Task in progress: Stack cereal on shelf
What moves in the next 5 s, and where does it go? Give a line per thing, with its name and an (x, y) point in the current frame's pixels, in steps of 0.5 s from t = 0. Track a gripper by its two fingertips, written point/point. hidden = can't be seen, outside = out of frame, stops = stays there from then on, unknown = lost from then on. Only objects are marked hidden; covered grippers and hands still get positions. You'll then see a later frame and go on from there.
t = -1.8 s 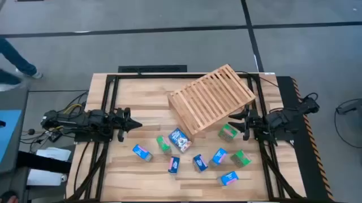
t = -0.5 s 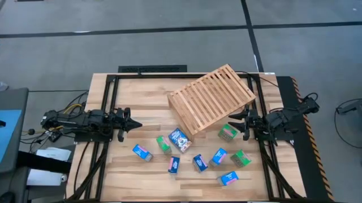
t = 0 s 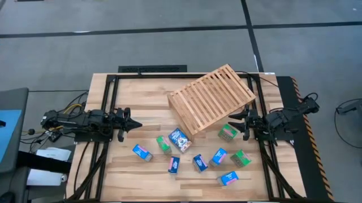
robot's left gripper: (142, 126)/(142, 126) (142, 120)/(142, 120) (132, 97)/(132, 97) (130, 94)/(130, 94) (128, 92)/(127, 92) (119, 86)/(118, 85) (112, 71)/(112, 71) (130, 67)/(132, 71) (131, 67)/(135, 73) (132, 68)/(136, 74) (135, 71)/(139, 78)
robot's right gripper: (227, 122)/(228, 116) (227, 122)/(228, 116) (234, 114)/(233, 108) (242, 108)/(239, 103) (267, 96)/(261, 91) (298, 84)/(293, 75) (295, 76)/(290, 68) (259, 86)/(263, 75) (246, 120)/(252, 109) (239, 130)/(247, 119) (232, 136)/(239, 125)

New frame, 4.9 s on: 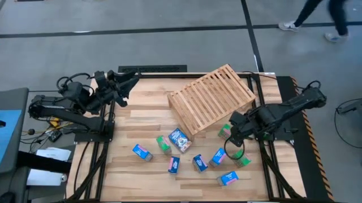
green cereal box: (227, 133) hidden hidden hidden hidden hidden (210, 102) (195, 89) (191, 92) stops
robot's left gripper: (135, 71)/(138, 78) (135, 71)/(138, 77) (134, 70)/(137, 75) (133, 69)/(137, 74) (133, 69)/(137, 74) (132, 69)/(136, 73) (131, 68)/(136, 72) (130, 67)/(135, 71) stops
robot's right gripper: (233, 136)/(240, 125) (229, 137)/(236, 126) (229, 135)/(234, 127) (232, 135)/(234, 129) (236, 138)/(238, 133) (232, 123)/(232, 118) (216, 100)/(215, 94) (200, 92)/(198, 86) (195, 93)/(192, 88) (195, 95)/(192, 88) (195, 94)/(191, 86)

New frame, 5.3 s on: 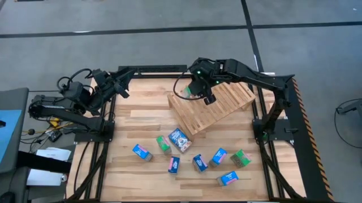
green cereal box: (191, 90) (190, 87) (184, 79) (179, 82) (176, 84) (176, 84) (176, 84) (176, 84) (176, 84) (173, 85) (163, 90)
robot's left gripper: (128, 66)/(134, 70) (128, 66)/(134, 70) (129, 66)/(134, 70) (130, 66)/(135, 69) (147, 56)/(156, 58) (172, 59)/(172, 59) (177, 70)/(177, 70) (178, 79)/(178, 79) (178, 82)/(178, 82) (172, 86)/(172, 86) (158, 91)/(158, 91)
robot's right gripper: (194, 94)/(190, 85) (193, 91)/(189, 82) (192, 86)/(189, 76) (192, 82)/(190, 73) (211, 70)/(212, 59) (226, 73)/(229, 63) (229, 76)/(232, 66) stops

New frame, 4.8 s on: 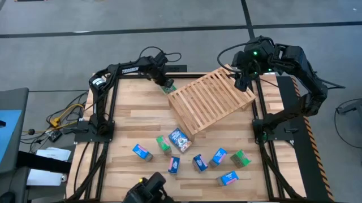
green cereal box: (168, 87) (157, 93) (149, 96) (149, 96) (149, 98) (149, 105) (148, 113) (148, 118) (149, 118) (150, 120) (152, 127)
robot's left gripper: (164, 88)/(164, 88) (149, 91)/(149, 91) (146, 91)/(146, 91) (141, 95)/(141, 95) (147, 94)/(147, 94) (145, 95)/(145, 95) (143, 112)/(143, 112) (140, 112)/(140, 112) (137, 114)/(137, 114) (139, 120)/(139, 120) (130, 126)/(130, 126)
robot's right gripper: (228, 76)/(231, 66) (228, 76)/(231, 67) (226, 78)/(229, 68) (222, 84)/(225, 75) (220, 90)/(222, 81) (219, 93)/(220, 83) (218, 92)/(220, 82) (208, 96)/(209, 86) (205, 102)/(206, 92) stops

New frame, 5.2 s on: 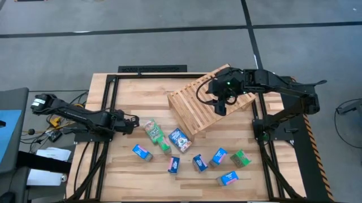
robot's left gripper: (132, 125)/(132, 125) (147, 117)/(147, 117) (146, 108)/(149, 109) (145, 105)/(150, 106) stops
robot's right gripper: (205, 103)/(205, 93) (217, 116)/(216, 106) (242, 141)/(244, 131) (249, 157)/(257, 147) (234, 158)/(231, 145) (229, 161)/(221, 149) (220, 161)/(213, 149) (218, 157)/(212, 145) (222, 164)/(214, 151) stops

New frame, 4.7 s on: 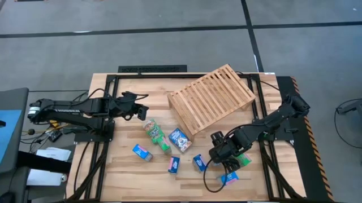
blue cereal box: (218, 157) (218, 157) (218, 157) (218, 153) (212, 137) (202, 117) (198, 109) (197, 108) stops
robot's right gripper: (222, 163)/(216, 150) (222, 163)/(216, 150) (221, 161)/(218, 152) (225, 156)/(222, 150) (217, 139)/(215, 133) (208, 116)/(206, 109) (204, 112)/(202, 105) (200, 112)/(197, 103) (200, 109)/(196, 99) (206, 106)/(202, 91) (223, 98)/(223, 83)

